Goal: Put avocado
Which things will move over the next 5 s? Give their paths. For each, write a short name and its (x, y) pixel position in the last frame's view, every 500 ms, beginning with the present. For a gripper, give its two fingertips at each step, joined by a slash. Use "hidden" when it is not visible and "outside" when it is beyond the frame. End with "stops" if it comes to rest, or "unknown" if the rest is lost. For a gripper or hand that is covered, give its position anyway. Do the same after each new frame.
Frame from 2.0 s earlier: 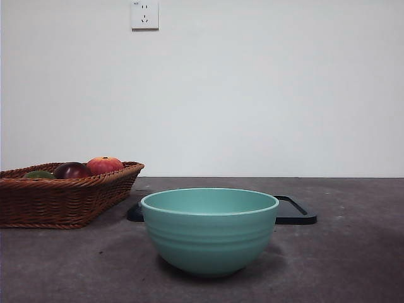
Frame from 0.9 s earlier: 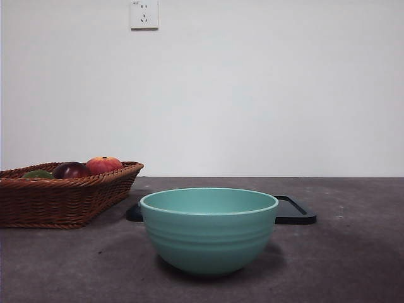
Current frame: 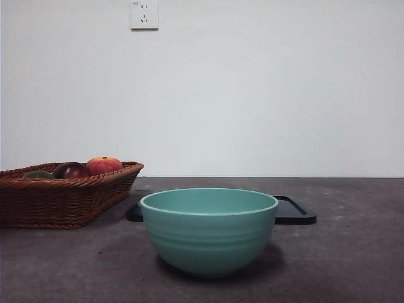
green avocado: (39, 187) (39, 187) (39, 187) (39, 187) (39, 187) (39, 187) (39, 187) (39, 186) (44, 154) (87, 71) (176, 118)
left gripper: outside outside outside outside outside outside (8, 165)/(76, 149) (9, 201)/(75, 196) (26, 166)/(71, 166) (69, 85)/(123, 82) (155, 136)/(216, 132)

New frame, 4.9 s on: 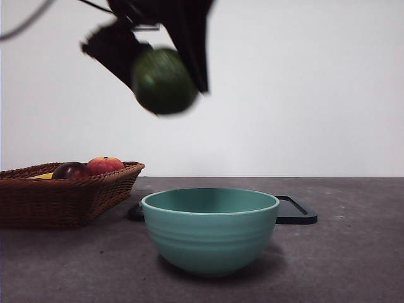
green avocado: (165, 81) (204, 209) (213, 221) (214, 225) (213, 225) (213, 225) (213, 225) (213, 225) (208, 225) (198, 213) (214, 152)
teal bowl: (210, 230) (210, 230) (210, 230) (210, 230) (210, 230) (210, 230) (210, 230) (210, 230) (210, 230) (203, 220) (212, 155)
left gripper: (144, 100)/(206, 93) (183, 224)/(240, 227) (187, 229)/(253, 229) (192, 149)/(265, 127) outside outside outside outside outside outside outside
right gripper: outside outside outside outside outside outside (262, 22)/(319, 71) (244, 114)/(310, 138) (241, 210)/(302, 213) (246, 211)/(264, 210) (246, 154)/(251, 155)

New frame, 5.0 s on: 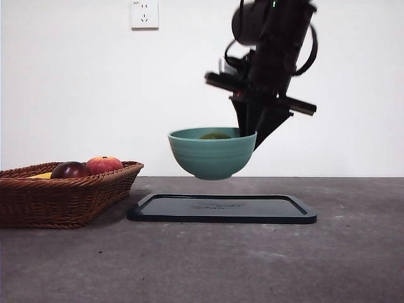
green avocado: (215, 149) (212, 185) (208, 186) stops
teal bowl: (213, 152) (211, 188) stops
right gripper: (246, 151)/(251, 152) (240, 186)/(246, 188) (253, 100)/(307, 104) outside outside outside outside outside outside outside outside

